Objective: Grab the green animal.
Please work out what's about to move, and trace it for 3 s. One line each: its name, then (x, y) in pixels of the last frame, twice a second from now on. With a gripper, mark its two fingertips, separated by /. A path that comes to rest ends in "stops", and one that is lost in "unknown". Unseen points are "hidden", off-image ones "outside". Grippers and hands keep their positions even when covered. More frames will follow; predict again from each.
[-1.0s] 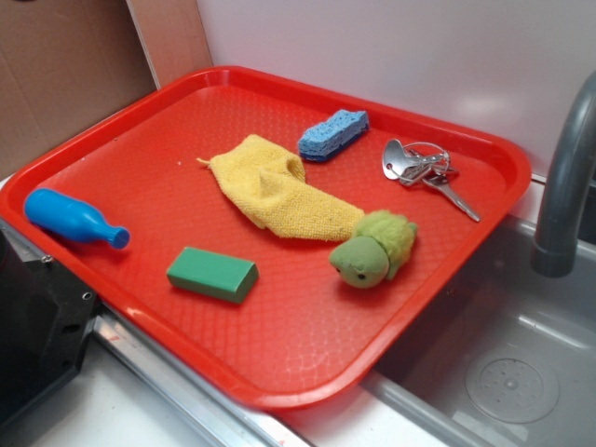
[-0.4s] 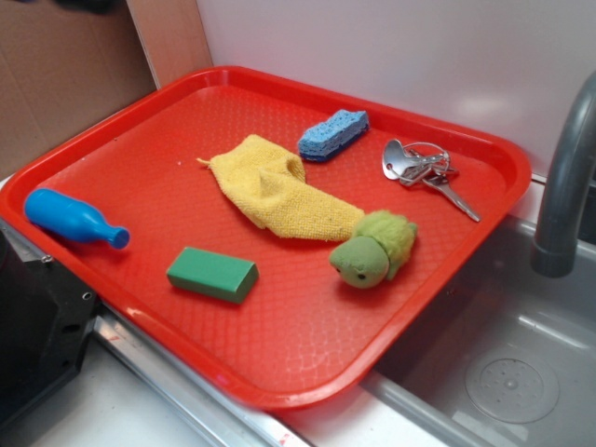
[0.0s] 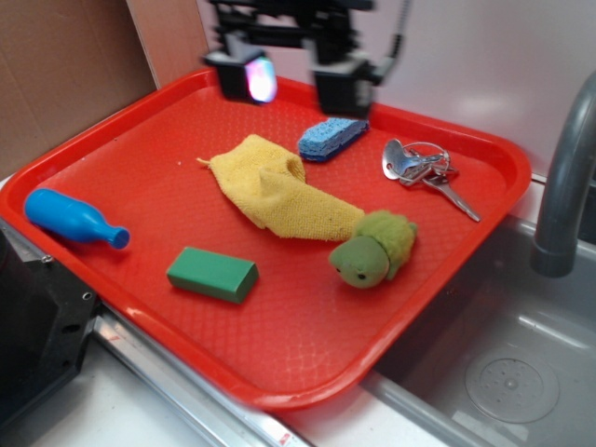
green plush turtle: (374, 249) (371, 252) (365, 257) (365, 257) (365, 257) (355, 247) (316, 215)
yellow cloth: (276, 193) (273, 197) (269, 203) (269, 203) (269, 203) (268, 201) (264, 197)
robot's right gripper: (258, 105)/(334, 115) (348, 180)/(420, 197) (304, 189)/(373, 204) (280, 193)/(352, 204) (320, 240)/(400, 251) (337, 256)/(412, 270) (328, 223)/(373, 239)

